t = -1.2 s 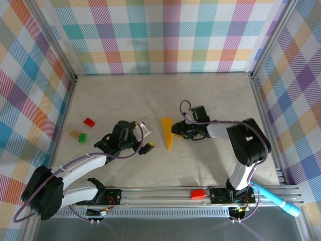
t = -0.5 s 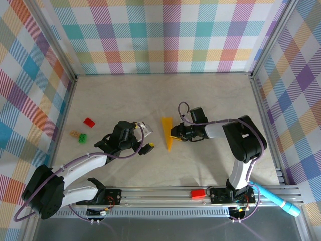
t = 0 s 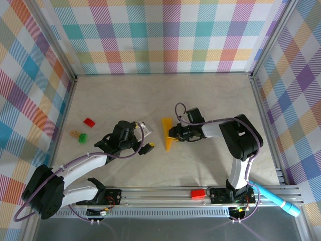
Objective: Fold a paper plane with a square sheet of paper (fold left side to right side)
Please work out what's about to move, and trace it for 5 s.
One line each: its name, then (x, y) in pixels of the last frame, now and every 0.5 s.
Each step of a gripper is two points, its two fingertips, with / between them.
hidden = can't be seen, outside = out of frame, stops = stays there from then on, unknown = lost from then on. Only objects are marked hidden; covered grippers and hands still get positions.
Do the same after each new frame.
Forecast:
orange paper plane: (168, 132) (168, 133) (173, 133) (179, 134) (178, 134) (176, 134) (175, 127) (174, 120) (174, 115) stops
robot's right gripper: (168, 137)/(170, 138) (167, 137)/(167, 137) (177, 129)/(178, 129) (179, 138)/(180, 138) (177, 138)/(180, 138) (176, 140)/(178, 139) (174, 122)/(175, 122) (175, 119)/(175, 119) (172, 120)/(177, 120) stops

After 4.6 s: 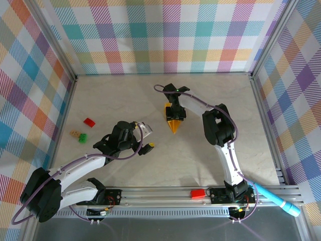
robot's left gripper: (142, 127)/(152, 143) (142, 127)/(152, 143) (142, 127)/(152, 143) (141, 127)/(152, 143) (141, 127)/(151, 142) (141, 127)/(151, 143) (142, 127)/(151, 143) (140, 125)/(151, 141) (118, 117)/(135, 123) (101, 126)/(119, 126) (106, 119)/(123, 121)
robot's right gripper: (171, 121)/(178, 120) (171, 120)/(178, 120) (173, 119)/(184, 118) (191, 119)/(209, 118) (219, 122)/(237, 126) (219, 124)/(237, 128) (215, 118)/(232, 119) (213, 117)/(229, 117) stops

